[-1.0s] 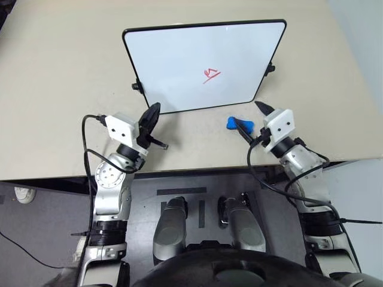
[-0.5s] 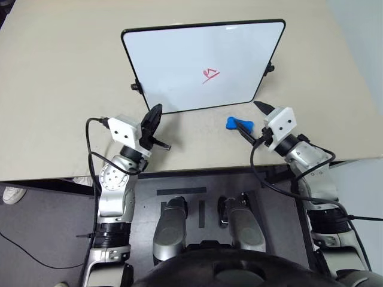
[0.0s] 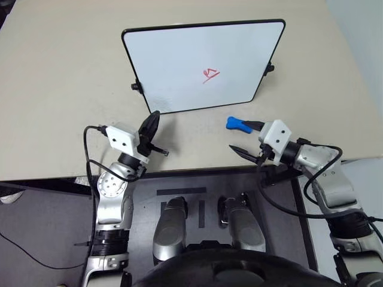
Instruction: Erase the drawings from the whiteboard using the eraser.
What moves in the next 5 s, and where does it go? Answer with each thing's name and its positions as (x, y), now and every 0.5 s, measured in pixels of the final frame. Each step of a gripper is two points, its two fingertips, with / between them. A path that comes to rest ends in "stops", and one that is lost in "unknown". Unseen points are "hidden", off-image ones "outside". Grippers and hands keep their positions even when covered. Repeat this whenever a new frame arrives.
blue bone-shaped eraser: (239, 125) (239, 125) (239, 122) (238, 120) (222, 78) (214, 77) (210, 76) (207, 82) (211, 97) (226, 115) (240, 127)
left gripper: (157, 111)/(159, 112) (162, 111)/(164, 112) (162, 110)/(164, 112) (162, 109)/(163, 111) (162, 108)/(164, 110) (161, 107)/(163, 108) stops
right gripper: (229, 145)/(242, 122) (230, 143)/(241, 121) (233, 136)/(241, 121) (235, 126)/(240, 120) (220, 84)/(223, 80) (213, 82)/(215, 79) (209, 81)/(211, 77) (206, 87)/(208, 83) (210, 101)/(213, 98) (224, 122)/(228, 115) (237, 134)/(246, 116)

